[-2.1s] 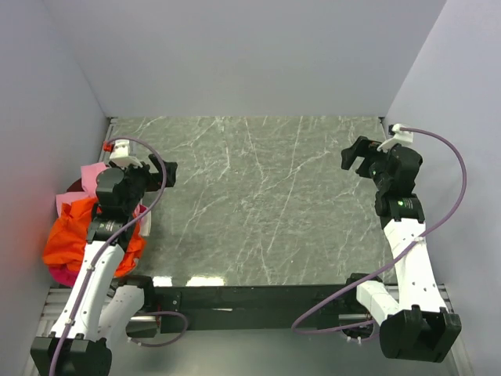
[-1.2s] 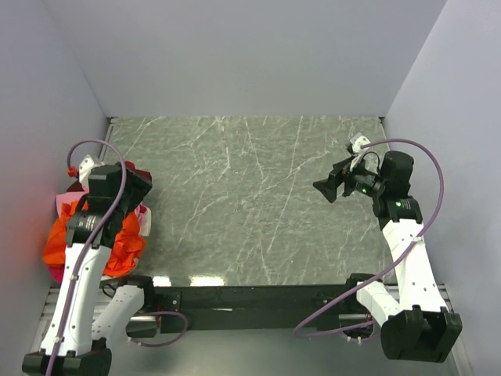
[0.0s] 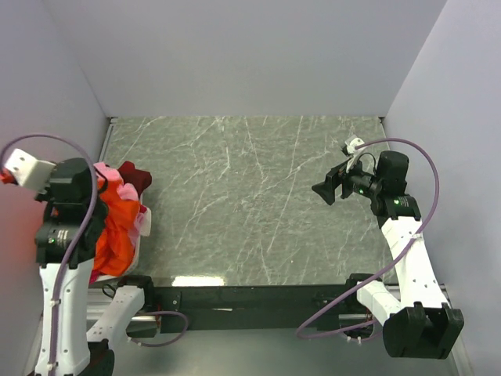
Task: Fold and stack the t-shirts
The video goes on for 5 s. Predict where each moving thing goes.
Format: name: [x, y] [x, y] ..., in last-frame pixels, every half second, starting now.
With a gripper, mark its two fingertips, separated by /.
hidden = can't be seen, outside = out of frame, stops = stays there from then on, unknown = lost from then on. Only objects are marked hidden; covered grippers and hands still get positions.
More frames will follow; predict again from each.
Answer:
orange t-shirt: [95, 226] [99, 183] [145, 123] [214, 128] [248, 185] [255, 198] [255, 197] [255, 197] [255, 197] [254, 194] [251, 175]
robot's left gripper: [70, 174]/[70, 174] [39, 90]/[39, 90] outside [214, 29]/[214, 29] [228, 159]/[248, 156] [204, 191]/[227, 189] [203, 222]/[221, 217] [211, 220]/[225, 217] [214, 218]/[226, 214] [220, 212]/[221, 212] [206, 172]/[206, 172]
robot's right gripper: [312, 186]/[330, 170] [312, 187]/[330, 171] [312, 187]/[329, 172] [313, 186]/[331, 170] [313, 189]/[330, 174] [288, 209]/[296, 194] [252, 184]/[260, 173] [243, 186]/[252, 178] [245, 187]/[253, 180] [249, 179]/[249, 179] [271, 130]/[271, 130]

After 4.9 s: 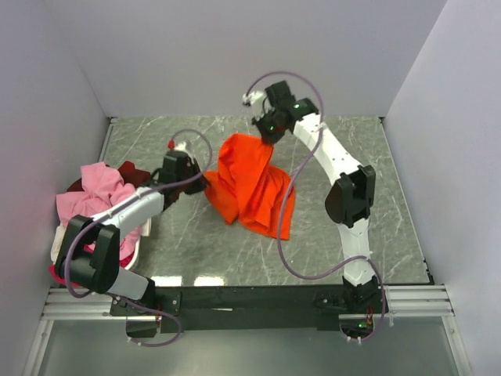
orange t-shirt: [250, 185] [259, 122] [291, 116] [260, 196] [256, 201] [256, 201] [256, 201] [265, 206] [275, 212] stops
robot's left gripper: [209, 184]/[209, 184] [186, 66]/[186, 66] [209, 146]/[209, 146] [216, 217]/[229, 222] [202, 174]/[224, 176] [173, 176]/[200, 180] [169, 175]/[197, 179] [170, 175]/[197, 179] [179, 168]/[203, 170] [209, 137]/[225, 136] [218, 142]/[231, 140]
robot's right gripper: [264, 143]/[264, 143] [329, 48]/[329, 48] [370, 133]/[370, 133] [346, 239]/[353, 226] [309, 212]/[315, 205] [313, 202]/[319, 197] [318, 210]/[320, 209] [331, 226]/[333, 224] [342, 235]/[345, 233] [324, 199]/[327, 197] [324, 191]/[328, 189]

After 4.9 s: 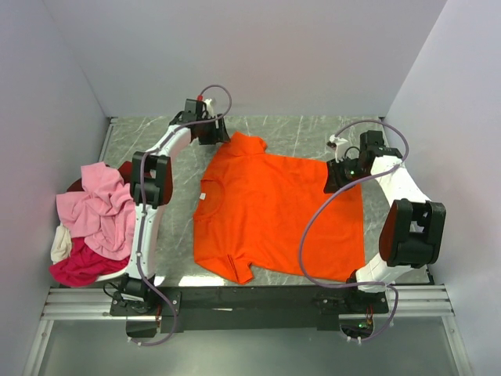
orange t-shirt: [275, 212] [275, 212] [275, 212] [273, 217] [272, 219] [272, 219] [272, 219] [272, 219] [272, 219] [263, 215] [263, 215]
robot's left gripper: [216, 143]/[230, 141] [227, 137]/[237, 135] [225, 149]/[228, 148] [215, 173]/[216, 172] [201, 151]/[208, 148] [205, 151]/[213, 149] [211, 148]/[218, 146] [215, 148]/[219, 149] [214, 150]/[214, 150] [203, 141]/[203, 141] [205, 143]/[205, 143]
robot's right gripper: [324, 191]/[328, 190] [327, 190]/[330, 189] [328, 189]/[332, 188] [330, 189]/[333, 187] [329, 190]/[333, 188] [329, 190]/[333, 189] [330, 190]/[333, 189] [330, 191]/[334, 189] [334, 187]/[338, 186] [338, 160]/[342, 161] [325, 149]/[333, 150]

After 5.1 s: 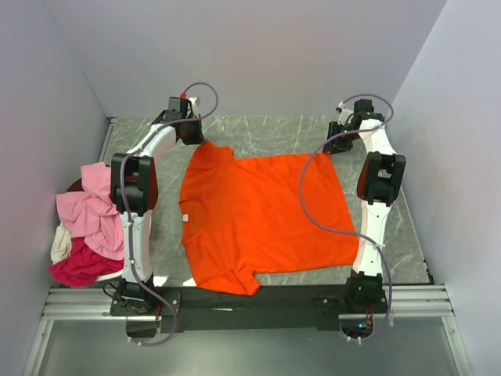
orange t-shirt: [263, 215] [263, 215] [263, 215] [263, 214] [263, 201] [262, 169] [267, 148] [272, 164] [264, 226] [256, 223] [256, 214]
robot's left gripper: [205, 143]/[205, 143] [206, 143]/[206, 143] [206, 143]/[206, 143] [203, 138]/[203, 138] [196, 125]/[196, 125] [186, 99]/[186, 99] [152, 55]/[152, 55] [84, 61]/[84, 61] [181, 115]/[181, 115] [203, 137]/[203, 137] [198, 130]/[198, 130]
robot's right gripper: [323, 152]/[330, 153] [324, 155]/[327, 155] [324, 157]/[324, 157] [327, 147]/[327, 147] [332, 133]/[332, 133] [347, 108]/[347, 108] [395, 80]/[395, 80] [476, 103]/[476, 103] [356, 135]/[356, 135] [329, 151]/[329, 151] [330, 146]/[330, 146]

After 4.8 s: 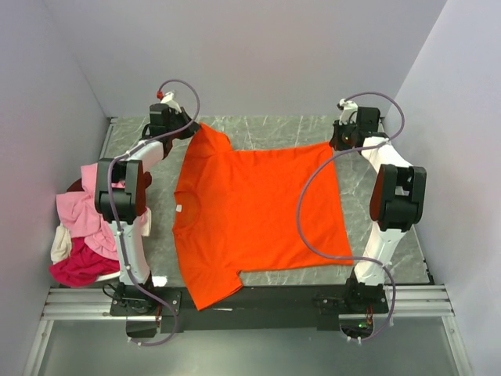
orange t-shirt: [256, 213] [256, 214] [256, 216] [256, 218] [256, 221] [256, 224] [256, 226] stops
robot's left gripper: [200, 127]/[200, 127] [197, 136]/[197, 136] [194, 149]/[194, 149] [194, 151]/[194, 151] [194, 161]/[194, 161] [194, 171]/[194, 171] [195, 179]/[195, 179] [194, 189]/[194, 189] [194, 193]/[194, 193] [184, 207]/[199, 200] [201, 192]/[213, 189]
robot's right gripper: [330, 144]/[330, 144] [330, 148]/[330, 148] [333, 154]/[333, 154] [337, 156]/[337, 156] [337, 158]/[337, 158] [337, 162]/[337, 162] [337, 169]/[337, 169] [338, 177]/[338, 177] [342, 187]/[352, 182] [336, 185]/[345, 181] [328, 189]/[335, 184]

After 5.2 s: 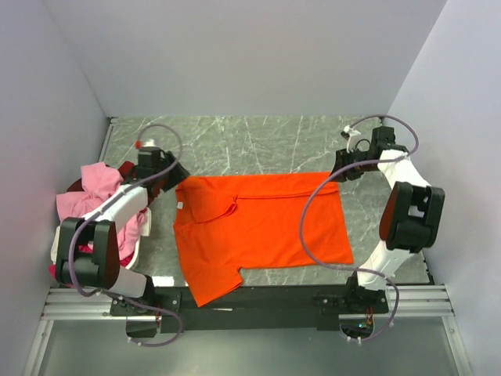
orange t-shirt: [256, 228] [256, 228] [256, 228] [256, 228] [256, 228] [257, 219] [261, 196] [265, 180] stops
robot's left gripper: [179, 181]/[189, 174] [180, 176]/[186, 172] [183, 175]/[184, 174] [180, 177]/[180, 177] [181, 176]/[181, 176] [181, 171]/[181, 171] [184, 146]/[184, 146] [176, 124]/[188, 116] [200, 157]/[216, 159] [215, 213]/[229, 218] [225, 238]/[234, 243]
robot's right gripper: [329, 179]/[335, 177] [329, 178]/[335, 177] [330, 170]/[336, 170] [332, 165]/[339, 166] [328, 174]/[333, 174] [329, 173]/[329, 173] [339, 132]/[339, 132] [333, 130]/[348, 130] [316, 164]/[326, 155] [321, 185]/[328, 178] [324, 209]/[328, 199]

